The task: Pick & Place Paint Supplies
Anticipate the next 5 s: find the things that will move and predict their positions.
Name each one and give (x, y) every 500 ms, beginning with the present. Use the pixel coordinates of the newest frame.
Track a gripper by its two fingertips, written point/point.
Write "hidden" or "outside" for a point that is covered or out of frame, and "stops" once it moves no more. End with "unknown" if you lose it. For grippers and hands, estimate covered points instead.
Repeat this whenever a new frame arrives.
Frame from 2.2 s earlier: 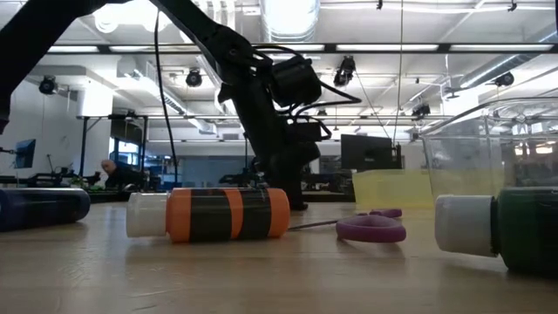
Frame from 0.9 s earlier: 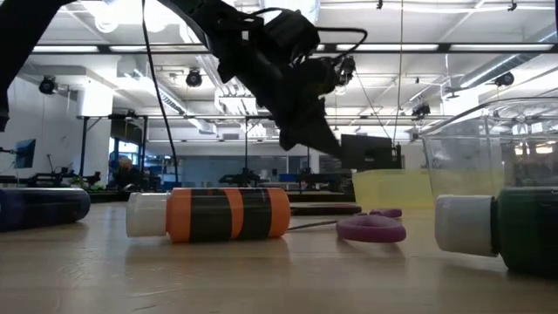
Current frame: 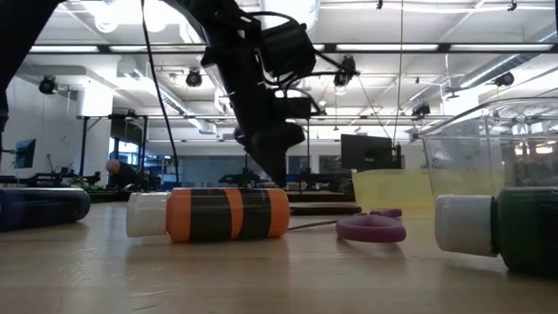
green scissors: hidden hidden hidden hidden hidden hidden hidden hidden (312, 188) (314, 199) (314, 202)
robot's left gripper: (277, 182)/(281, 186) (238, 203)/(242, 207) (233, 214)/(234, 216) (270, 201)/(270, 201) (267, 182)/(268, 182) (253, 186)/(256, 189) (256, 195)/(259, 197) (255, 215)/(258, 217) (277, 210)/(278, 210) (292, 194)/(292, 194) (306, 139)/(306, 139)

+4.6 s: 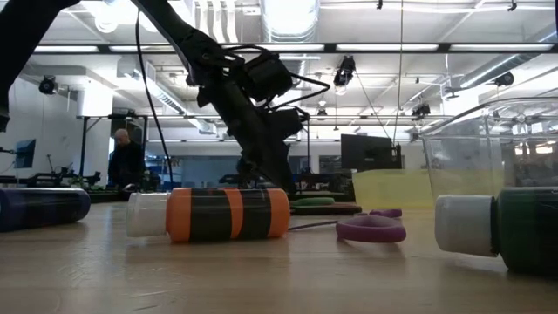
robot's left gripper: (294, 193)/(294, 193) (296, 115)/(296, 115) (294, 83)/(283, 75) (307, 81)/(283, 62) (326, 111)/(309, 97) (337, 139)/(327, 130) (310, 169)/(300, 160) (271, 208)/(269, 207) (305, 187)/(300, 184) (300, 192)/(302, 195) (285, 209)/(290, 212)

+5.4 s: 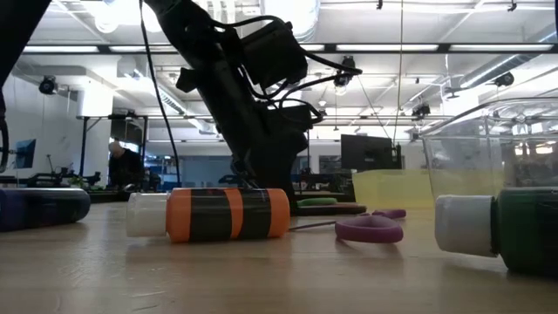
red and black scissors: (318, 210) (323, 209) (344, 160) (366, 110) (381, 87) (384, 83) (384, 89) (380, 80) (417, 87) (444, 111) (431, 139)
robot's left gripper: (280, 228)/(285, 232) (287, 212)/(288, 213) (310, 163)/(312, 163) (345, 119)/(347, 118) (359, 96)/(360, 93) (358, 97)/(359, 94) (357, 98)/(358, 94) (333, 105)/(334, 103) (246, 116)/(247, 116) (243, 122)/(246, 121) (247, 100)/(249, 97)
robot's right gripper: outside outside outside outside (537, 13)/(510, 9) (457, 34)/(443, 20) (422, 71)/(412, 59) (402, 54)/(401, 52) (415, 59)/(415, 58) (447, 93)/(448, 93) (414, 126)/(414, 125)

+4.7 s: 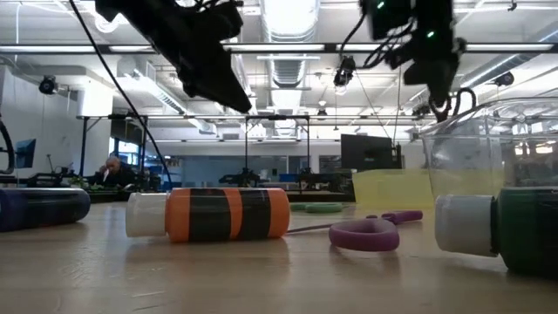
red and black scissors: (450, 124) (425, 148) (429, 166) hidden hidden hidden hidden hidden hidden hidden hidden
robot's left gripper: (247, 110)/(250, 108) (246, 100)/(248, 97) (245, 100)/(247, 98) (245, 100)/(247, 98) (245, 100)/(247, 98) (245, 101)/(246, 98) (243, 103)/(244, 100) (241, 104)/(242, 102) (241, 104)/(243, 101) (240, 105)/(242, 102) (231, 114)/(232, 112)
robot's right gripper: (440, 107)/(441, 106) (409, 137)/(409, 137) (414, 135)/(416, 130) (412, 123)/(420, 113) (419, 129)/(429, 120) (421, 101)/(434, 94) (396, 112)/(403, 111) (378, 85)/(385, 83) (391, 94)/(398, 89) (392, 127)/(397, 121) (361, 110)/(366, 109)

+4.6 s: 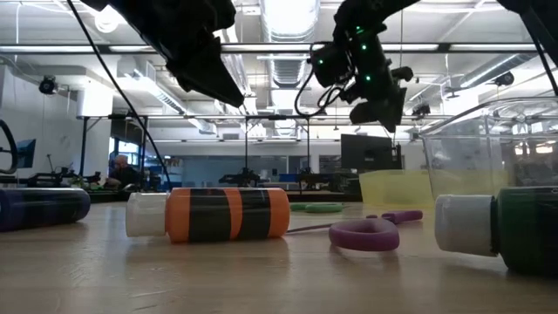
green scissors: (317, 208) (317, 208) (317, 208) (317, 208) (317, 202) (316, 171) (314, 141) (343, 123) (383, 129) (400, 153) hidden
robot's left gripper: (240, 105)/(241, 103) (228, 116)/(228, 115) (192, 156)/(188, 158) (179, 153)/(174, 156) (179, 105)/(171, 104) (181, 102)/(173, 102) (181, 103)/(173, 102) (182, 102)/(175, 102) stops
robot's right gripper: (394, 131)/(399, 125) (341, 93)/(345, 94) (320, 86)/(316, 91) (331, 151)/(324, 153) (330, 203)/(323, 202) (328, 227)/(324, 225) (309, 175)/(309, 174) (342, 111)/(342, 111) (387, 138)/(387, 138) (396, 154)/(396, 154) (397, 154)/(398, 150)

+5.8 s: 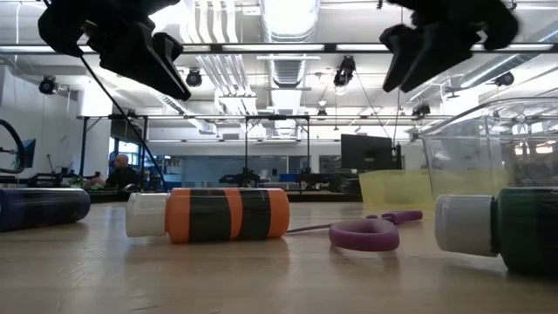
purple scissors: (361, 229) (361, 229) (361, 229) (361, 229) (361, 229) (361, 229) (355, 227) (354, 226) (351, 193) (344, 137) (337, 81)
robot's right gripper: (401, 92)/(386, 92) (382, 102)/(355, 99) (392, 200)/(355, 190) (381, 214)/(346, 206) (387, 239)/(352, 228) (390, 239)/(357, 236) (377, 239)/(361, 237) (377, 238)/(366, 236) (380, 201)/(367, 201) (339, 114)/(330, 113) (342, 84)/(339, 84)

